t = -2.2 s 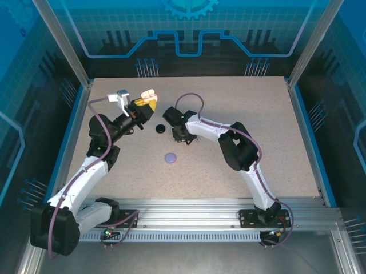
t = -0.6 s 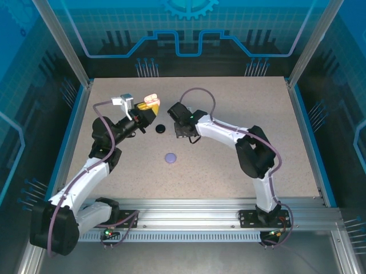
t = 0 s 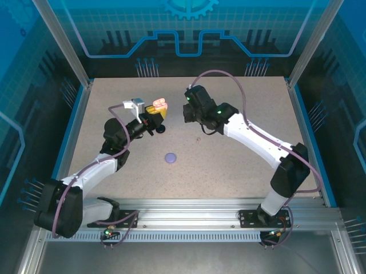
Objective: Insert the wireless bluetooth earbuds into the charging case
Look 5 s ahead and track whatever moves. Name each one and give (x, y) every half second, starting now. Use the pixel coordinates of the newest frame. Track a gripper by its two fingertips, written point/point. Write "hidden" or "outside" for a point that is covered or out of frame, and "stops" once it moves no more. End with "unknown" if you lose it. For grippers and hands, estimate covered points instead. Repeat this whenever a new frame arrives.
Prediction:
pink charging case: (160, 105) (174, 110) (180, 108) (180, 106) (180, 105) (180, 104) (180, 105) (181, 106) (181, 106) (180, 105) (179, 102)
robot's left gripper: (162, 107)/(165, 109) (176, 113)/(179, 116) (183, 109)/(185, 112) (183, 108)/(185, 111) (183, 106)/(185, 110) (182, 106)/(184, 109) (182, 107)/(185, 110) (182, 107)/(185, 111) (182, 107)/(184, 111) (181, 106)/(184, 110) (180, 104)/(182, 107)
robot's right gripper: (190, 109)/(191, 109) (189, 90)/(191, 90) (180, 99)/(181, 98) (178, 100)/(179, 100) (181, 99)/(182, 99) (182, 99)/(182, 99) (180, 100)/(180, 100) (182, 101)/(182, 101) (182, 102)/(182, 102) (180, 103)/(180, 103) (178, 103)/(180, 102)

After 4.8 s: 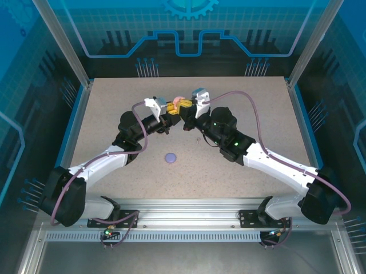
robot's right gripper: (180, 104)/(180, 104) (173, 104)/(179, 101) (166, 102)/(183, 96) (175, 95)/(193, 90) (187, 100)/(201, 98) (200, 98)/(204, 98) (193, 106)/(194, 105) (184, 107)/(185, 107) (182, 105)/(183, 105) (181, 104)/(181, 104) (184, 107)/(184, 107)

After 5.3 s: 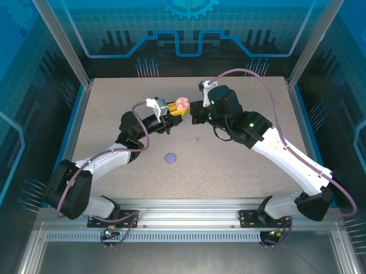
pink charging case: (182, 104) (176, 102) stops
pink earbud: (185, 104) (179, 103) stops
robot's left gripper: (184, 106)/(186, 110) (178, 104)/(180, 107) (174, 105)/(177, 108) stops
robot's right gripper: (192, 105)/(193, 105) (199, 121)/(211, 121) (195, 135)/(204, 135) (195, 137)/(202, 137) (195, 137)/(201, 138) (195, 138)/(200, 138) (195, 138)/(200, 138) (196, 138)/(200, 138) (195, 138)/(200, 139) (196, 139)/(199, 139) (198, 139)/(200, 139)

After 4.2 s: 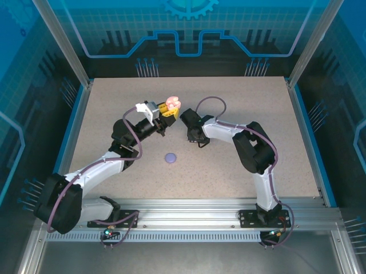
pink charging case: (173, 103) (173, 103) (174, 103) (176, 103) (181, 103) (182, 103) (183, 103) (184, 104) (185, 104) (187, 104) (188, 104)
pink earbud: (176, 104) (177, 104) (177, 103) (179, 104) (184, 104) (185, 104) hidden hidden hidden hidden (192, 106)
robot's left gripper: (175, 105)/(177, 109) (175, 106)/(178, 109) (175, 106)/(178, 109) (177, 105)/(179, 109) (183, 105)/(185, 108) (185, 105)/(187, 108) (185, 105)/(187, 108) (185, 106)/(188, 109) (186, 105)/(188, 108) (187, 105)/(189, 109) (189, 106)/(191, 110)
robot's right gripper: (196, 139)/(200, 139) (197, 140)/(199, 140) (198, 130)/(200, 130) (202, 102)/(204, 102) (199, 87)/(201, 88) (186, 93)/(188, 93) (184, 95)/(187, 95) (187, 100)/(189, 101) (183, 98)/(195, 100) (198, 68)/(208, 71) (186, 87)/(188, 88)

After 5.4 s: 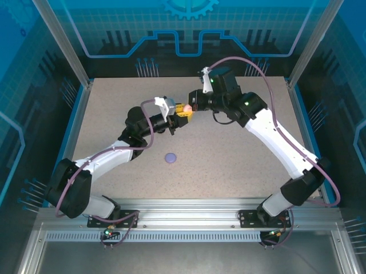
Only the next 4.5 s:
pink charging case: (188, 109) (191, 112) (198, 131) (200, 138) (204, 141) stops
robot's left gripper: (190, 109)/(192, 112) (191, 111)/(193, 114) (198, 138)/(200, 138) (199, 139)/(202, 138) (197, 139)/(203, 139) (181, 115)/(197, 119) (132, 101)/(153, 108) (125, 126)/(145, 130) (127, 126)/(146, 130) (121, 126)/(140, 127)
robot's right gripper: (189, 99)/(190, 99) (215, 102)/(221, 103) (216, 125)/(227, 127) (216, 123)/(229, 125) (216, 122)/(231, 124) (240, 109)/(264, 115) (249, 126)/(270, 127) (242, 129)/(263, 128) (236, 128)/(255, 125) (236, 128)/(255, 125)

